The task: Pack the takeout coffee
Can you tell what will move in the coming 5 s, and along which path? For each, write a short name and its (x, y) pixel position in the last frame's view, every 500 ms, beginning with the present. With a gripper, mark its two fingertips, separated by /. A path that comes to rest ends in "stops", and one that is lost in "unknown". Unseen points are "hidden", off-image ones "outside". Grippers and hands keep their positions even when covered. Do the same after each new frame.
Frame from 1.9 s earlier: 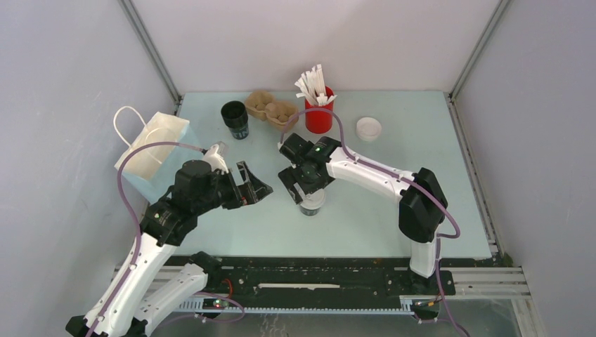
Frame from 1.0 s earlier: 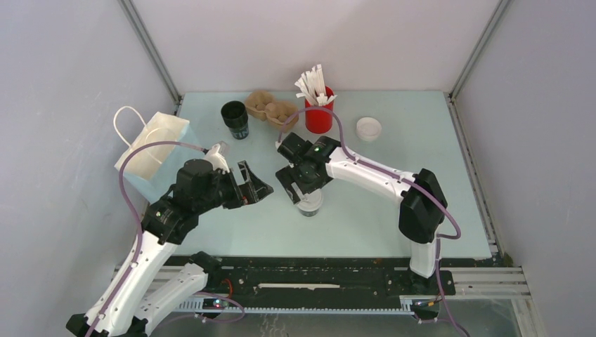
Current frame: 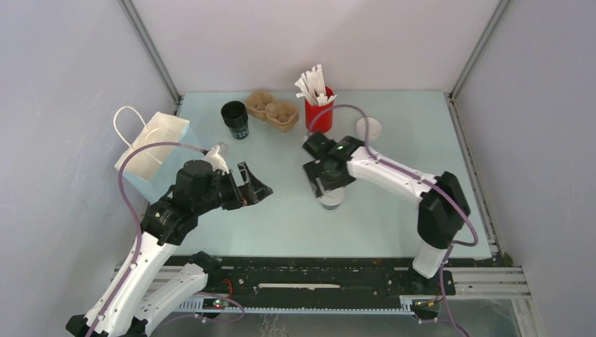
black cup with white lid: (330, 195) (402, 173) (432, 163) stops
robot's left gripper: (249, 195)/(270, 190) (248, 197)/(270, 192) (241, 183)/(265, 177) (230, 128)/(258, 120) (226, 87)/(243, 83) (236, 105)/(247, 101) (242, 107)/(249, 105) (246, 111)/(247, 110) stops
robot's right gripper: (321, 194)/(342, 185) (422, 156)/(445, 164) (419, 155)/(444, 164) (419, 149)/(445, 158) (348, 162)/(374, 162) (349, 167)/(375, 169) stops

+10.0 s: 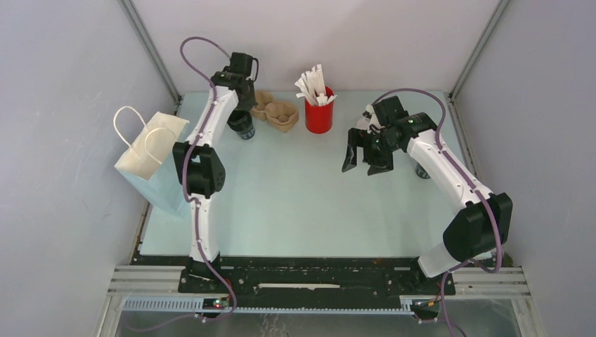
black cup: (240, 122) (237, 120) (241, 121) (242, 121) (248, 119) (273, 141) (307, 187) (314, 201) stops
robot's left gripper: (247, 109)/(247, 109) (244, 108)/(244, 108) (252, 107)/(252, 107) (249, 109)/(249, 109) (253, 96)/(253, 96) (271, 126)/(271, 126) (326, 194)/(326, 194) (328, 202)/(328, 202) (322, 200)/(331, 206) (306, 157)/(330, 167) (289, 159)/(313, 168)
robot's right gripper: (343, 170)/(367, 173) (343, 170)/(367, 174) (337, 169)/(361, 172) (275, 135)/(290, 144) (285, 129)/(302, 138) (353, 124)/(373, 128) (360, 128)/(378, 130) (360, 129)/(378, 131) (358, 128)/(376, 130) (355, 131)/(366, 131) (357, 130)/(363, 130)

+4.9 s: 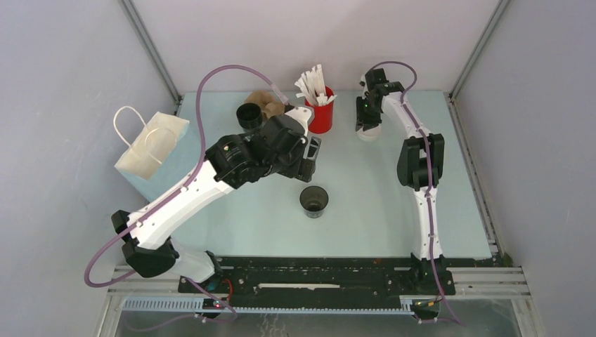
white lid: (369, 129) (369, 129) (369, 129) (369, 129) (369, 130) (370, 131) (372, 131) (361, 132) (351, 132) stops
robot's left gripper: (289, 159)/(313, 168) (289, 161)/(313, 170) (289, 162)/(313, 170) (290, 163)/(315, 171) (292, 163)/(316, 171) (292, 163)/(316, 171) (293, 163)/(317, 172) (291, 158)/(318, 165) (284, 152)/(309, 150) (280, 157)/(305, 155) (284, 159)/(309, 158)
robot's right gripper: (357, 129)/(364, 129) (359, 129)/(361, 129) (358, 130)/(362, 130) (357, 129)/(361, 130) (360, 129)/(360, 129) (360, 128)/(360, 128) (364, 126)/(364, 126) (369, 112)/(369, 112) (364, 108)/(368, 110) (356, 121)/(373, 128) (361, 127)/(370, 131)

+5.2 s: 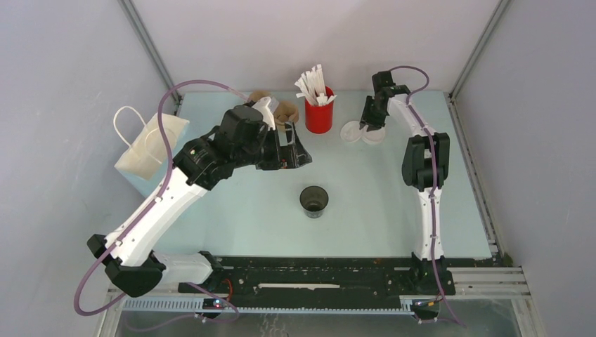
white lid: (351, 132) (349, 128) (348, 96) (314, 88) (305, 91) (300, 96) stops
robot's left gripper: (285, 160)/(310, 159) (285, 161)/(310, 159) (279, 134)/(302, 127) (291, 89)/(300, 81) (289, 94)/(287, 84) (300, 102)/(297, 89) (299, 103)/(296, 91) (298, 103)/(296, 91) stops
robot's right gripper: (361, 128)/(368, 130) (363, 127)/(364, 127) (360, 108)/(360, 108) (311, 106)/(311, 106) (309, 107)/(309, 107) (302, 111)/(302, 111) (304, 109)/(304, 109) (305, 108)/(305, 108) (304, 110)/(304, 110) stops

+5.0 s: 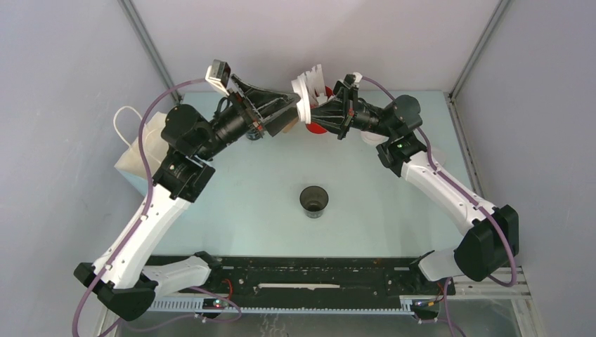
white lid: (302, 99) (304, 116) (308, 140) (312, 164) (313, 196) stops
robot's left gripper: (300, 108)/(298, 95) (300, 109)/(299, 96) (300, 113)/(301, 101) (296, 160)/(314, 156) (298, 189)/(320, 198) (299, 190)/(320, 200) stops
robot's right gripper: (304, 113)/(304, 113) (304, 114)/(304, 114) (310, 110)/(308, 119) (374, 128)/(376, 138) (378, 154)/(383, 163) stops

